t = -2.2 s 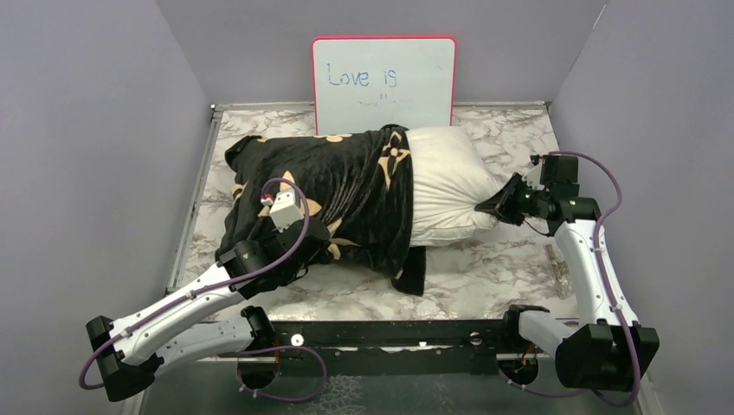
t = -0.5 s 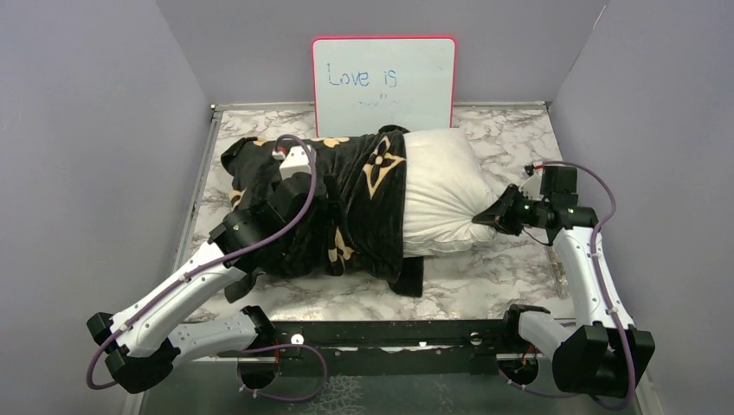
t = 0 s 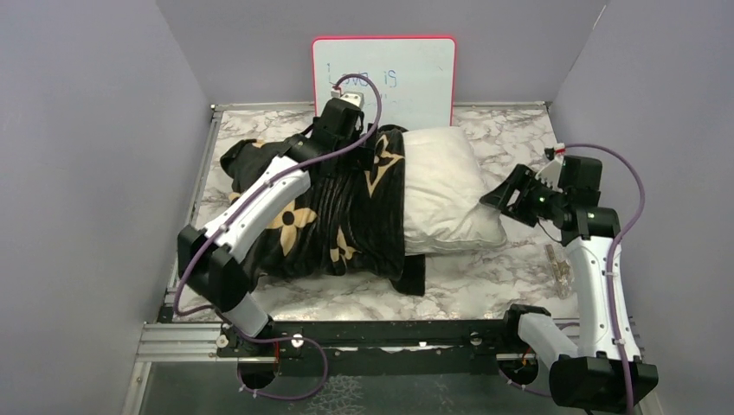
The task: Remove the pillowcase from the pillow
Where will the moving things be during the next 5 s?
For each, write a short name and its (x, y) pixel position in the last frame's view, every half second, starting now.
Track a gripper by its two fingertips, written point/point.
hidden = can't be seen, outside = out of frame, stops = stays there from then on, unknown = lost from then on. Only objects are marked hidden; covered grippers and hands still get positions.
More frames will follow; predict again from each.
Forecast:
white pillow: (377, 197) (373, 213) (368, 231) (367, 241) (367, 248) (367, 249) (367, 250) (373, 240) (372, 242) (377, 238) (385, 228)
black patterned pillowcase: (322, 207) (317, 218) (312, 230) (311, 237) (311, 241) (307, 244) (303, 246) (305, 240) (308, 242) (318, 239) (328, 233)
robot's left gripper: (336, 153)/(369, 158) (352, 192)/(353, 192) (344, 210)/(344, 210) (334, 189)/(359, 188) (372, 166)/(397, 171) (337, 170)/(337, 170) (310, 171)/(329, 168) (287, 190)/(314, 190) (303, 217)/(309, 216) (317, 214)/(317, 214) (303, 199)/(303, 199)
robot's right gripper: (482, 198)/(500, 209) (474, 177)/(492, 187) (407, 168)/(433, 166) (422, 198)/(422, 198) (424, 204)/(424, 204) (429, 202)/(429, 202) (430, 197)/(430, 197) (437, 179)/(437, 179) (426, 204)/(457, 202) (440, 221)/(448, 223) (463, 192)/(463, 192)

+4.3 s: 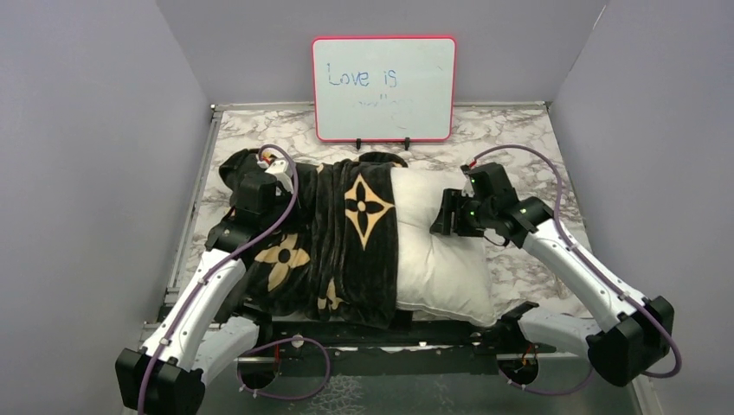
white pillow: (374, 242) (382, 231) (390, 221) (390, 221) (390, 223) (388, 220) (384, 216) (377, 212) (370, 207) (370, 205) (386, 184)
black patterned pillowcase: (314, 241) (325, 235) (335, 229) (334, 229) (335, 230) (322, 228) (316, 226) (311, 225) (306, 224) (302, 224) (321, 184)
robot's left gripper: (316, 216)/(316, 216) (309, 204)/(309, 204) (285, 198)/(285, 198) (275, 190)/(294, 187) (353, 208)/(363, 210) (291, 191)/(291, 191) (294, 189)/(317, 187) (300, 167)/(325, 167) (372, 241)/(394, 251) (366, 261)/(394, 264) (369, 233)/(369, 233)
robot's right gripper: (434, 228)/(452, 230) (452, 199)/(453, 199) (464, 192)/(464, 192) (463, 194)/(463, 194) (462, 197)/(463, 197) (460, 195)/(460, 196) (461, 187)/(489, 198) (457, 225)/(474, 233) (446, 185)/(446, 185) (449, 181)/(449, 181) (489, 188)/(489, 188)

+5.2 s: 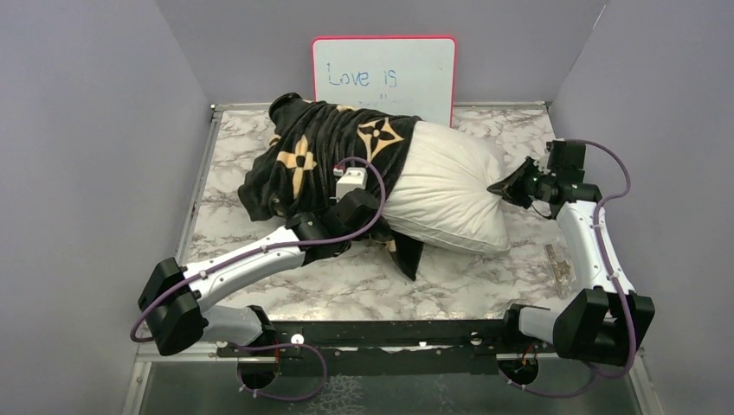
black patterned pillowcase: (327, 170) (323, 178) (323, 181) (322, 182) (322, 180) (318, 182) (315, 186) (321, 186) stops
robot's left gripper: (359, 221)/(359, 221) (369, 237)/(369, 237) (368, 237)/(370, 238) (334, 262)/(363, 261) (353, 235)/(375, 235) (311, 226)/(311, 226) (289, 232)/(317, 227) (288, 220)/(314, 217) (267, 201)/(267, 201) (243, 204)/(265, 198) (285, 201)/(310, 199)
robot's right gripper: (492, 189)/(493, 190) (495, 192)/(520, 214) (461, 230)/(467, 242) (468, 212)/(469, 212) (470, 212)/(470, 212) (479, 207)/(479, 207) (486, 201)/(486, 202) stops

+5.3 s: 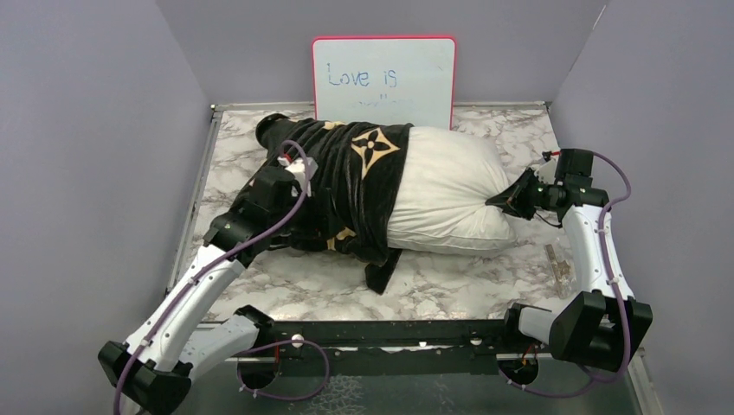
white pillow: (392, 187) (391, 186) (390, 185) (393, 188) (393, 188) (395, 198) (399, 211) (402, 216) stops
black patterned pillowcase: (326, 188) (320, 187) (317, 183) (321, 188) (328, 190) (329, 207) (331, 226) (335, 231) (336, 234) (327, 237) (317, 240)
robot's left gripper: (316, 222)/(341, 224) (318, 229)/(323, 228) (249, 213)/(253, 212) (274, 173)/(309, 169) (321, 156)/(345, 157) (342, 198)/(342, 198) (343, 211)/(343, 211) (327, 201)/(353, 198) (296, 147)/(327, 144) (313, 171)/(313, 171) (250, 171)/(250, 171)
robot's right gripper: (490, 203)/(490, 203) (489, 203)/(489, 203) (490, 204)/(490, 204) (492, 203)/(492, 204) (492, 200)/(496, 204) (484, 161)/(500, 172) (410, 152)/(432, 153) (417, 190)/(417, 190) (420, 196)/(420, 196) stops

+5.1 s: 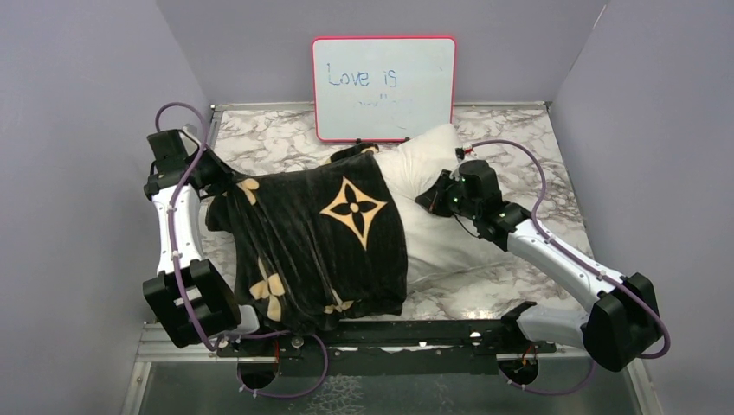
white pillow: (404, 219) (404, 219) (404, 219) (386, 217) (368, 216) (368, 216) (382, 216) (394, 215) (396, 213) stops
robot's left gripper: (241, 175)/(241, 175) (240, 162)/(259, 150) (331, 165)/(344, 164) (271, 170)/(271, 170) (279, 171)/(279, 171) (265, 167)/(290, 160) (292, 159)/(320, 158) (351, 206)/(358, 207) (309, 207)/(309, 207) (323, 209)/(323, 209) (344, 183)/(344, 183)
robot's right gripper: (419, 201)/(419, 201) (420, 202)/(420, 202) (420, 203)/(420, 203) (416, 207)/(416, 207) (418, 202)/(425, 203) (456, 168)/(485, 179) (448, 187)/(448, 187) (491, 189)/(491, 190) (492, 190)/(492, 190) (480, 176)/(496, 190) (477, 194)/(486, 203)

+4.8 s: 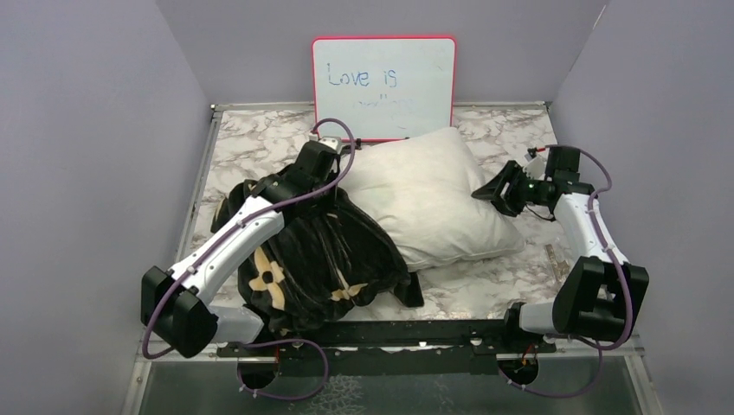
white pillow: (395, 214) (395, 197) (394, 195) (389, 207) (388, 210) (387, 208) (373, 200) (373, 199) (375, 196) (393, 192) (396, 191)
black patterned pillowcase: (312, 253) (318, 220) (319, 208) (314, 221) (320, 225) (318, 220) (295, 201) (295, 202) (295, 201) (310, 196) (310, 195)
robot's left gripper: (334, 200)/(334, 200) (356, 155)/(356, 155) (357, 134)/(357, 134) (295, 165)/(326, 167) (328, 246)/(354, 246) (328, 224)/(328, 224) (271, 219)/(271, 219) (281, 221)/(281, 221) (285, 222)/(285, 222) (290, 204)/(296, 203) (295, 208)/(324, 204)
robot's right gripper: (473, 194)/(482, 204) (489, 185)/(501, 197) (463, 164)/(481, 173) (406, 197)/(427, 196) (405, 194)/(425, 196) (422, 190)/(441, 194) (426, 196)/(443, 201) (477, 181)/(506, 197) (463, 199)/(463, 199) (498, 190)/(499, 193) (482, 179)/(499, 194)

